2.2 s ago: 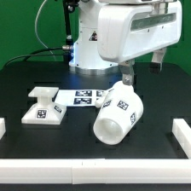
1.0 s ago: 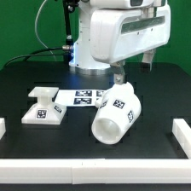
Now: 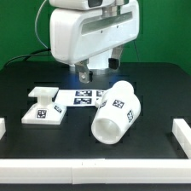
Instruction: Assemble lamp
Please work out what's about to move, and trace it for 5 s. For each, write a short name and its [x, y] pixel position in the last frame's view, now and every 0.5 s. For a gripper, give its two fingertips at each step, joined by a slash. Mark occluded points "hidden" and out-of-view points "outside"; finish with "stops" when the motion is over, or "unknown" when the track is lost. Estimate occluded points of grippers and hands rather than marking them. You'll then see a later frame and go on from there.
white conical lamp shade: [116, 116] [116, 116] [116, 116] [117, 116] [117, 116] [117, 116] [117, 116] [117, 116] [117, 116] [113, 114] [115, 92]
gripper: [88, 80]/[111, 69] [88, 87]/[112, 72] [97, 97]/[125, 74] [101, 89]/[127, 65] [105, 109]/[130, 80] [103, 109]/[126, 78] [103, 120]/[125, 89] [108, 130]/[130, 100] [114, 128]/[133, 102] [120, 117]/[127, 109] [127, 89]/[129, 86]

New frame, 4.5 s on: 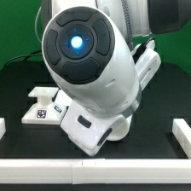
white conical lamp shade: [113, 114] [115, 92] [121, 80] [129, 70] [139, 77] [149, 84] [148, 87] [153, 96] [153, 104] [151, 105] [150, 106]
gripper: [120, 117]/[127, 109] [127, 89]/[129, 86] [127, 61]/[129, 59] [144, 52]/[146, 51] [145, 55]/[146, 54] [163, 68]/[165, 67] [162, 69]/[164, 68] [167, 85]/[168, 84] [168, 90]/[170, 89] [161, 93]/[175, 87] [156, 82]/[181, 72]

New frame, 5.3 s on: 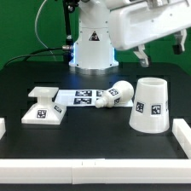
gripper: [147, 64]/[172, 54] [104, 48]/[129, 40] [90, 56]/[117, 48] [43, 57]/[74, 52] [37, 60]/[69, 55] [15, 75]/[48, 69] [21, 81]/[54, 78] [20, 89]/[52, 86] [28, 94]/[60, 93] [26, 94]/[58, 93] [17, 88]/[48, 86]

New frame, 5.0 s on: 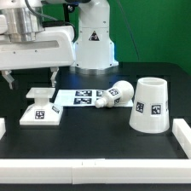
white square lamp base: [41, 108] [41, 108] [40, 109] [40, 109] [40, 109] [40, 109] [41, 109] [47, 109] [62, 114] [77, 119] [128, 140]
gripper: [17, 88]/[48, 86] [19, 87]/[51, 85] [27, 92]/[58, 90] [25, 88]/[57, 86] [21, 93]/[52, 91] [23, 99]/[54, 97] [27, 99]/[50, 98] [30, 97]/[57, 95] [61, 106]/[90, 103] [62, 106]/[91, 104] [109, 130]/[142, 128]

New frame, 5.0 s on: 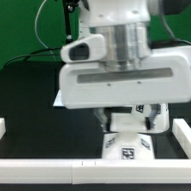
white square lamp base: [128, 140] [148, 143] [163, 145] [164, 146] [166, 146] stops
gripper: [109, 130]/[142, 128] [132, 135]/[165, 133] [145, 137]/[178, 135] [155, 137]/[188, 135] [150, 137]/outside [147, 92]/[189, 89] [143, 86]/[186, 84] [123, 64]/[162, 61] [118, 57]/[155, 54] [116, 60]/[149, 60] [118, 60]/[151, 58]

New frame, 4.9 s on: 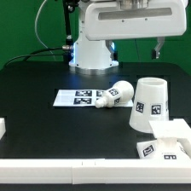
white lamp bulb: [116, 95] [116, 95] [116, 95] [116, 95] [116, 95] [116, 95] [116, 95] [116, 95] [105, 89] [98, 92] [88, 96]
gripper: [118, 60]/[151, 58] [117, 62]/[148, 61] [119, 60]/[147, 62] [111, 69]/[133, 74] [112, 73]/[134, 78] [110, 84]/[132, 90] [109, 92]/[130, 99] [111, 92]/[129, 98] [107, 85]/[119, 92] [103, 88]/[106, 96] [94, 95]/[84, 102]

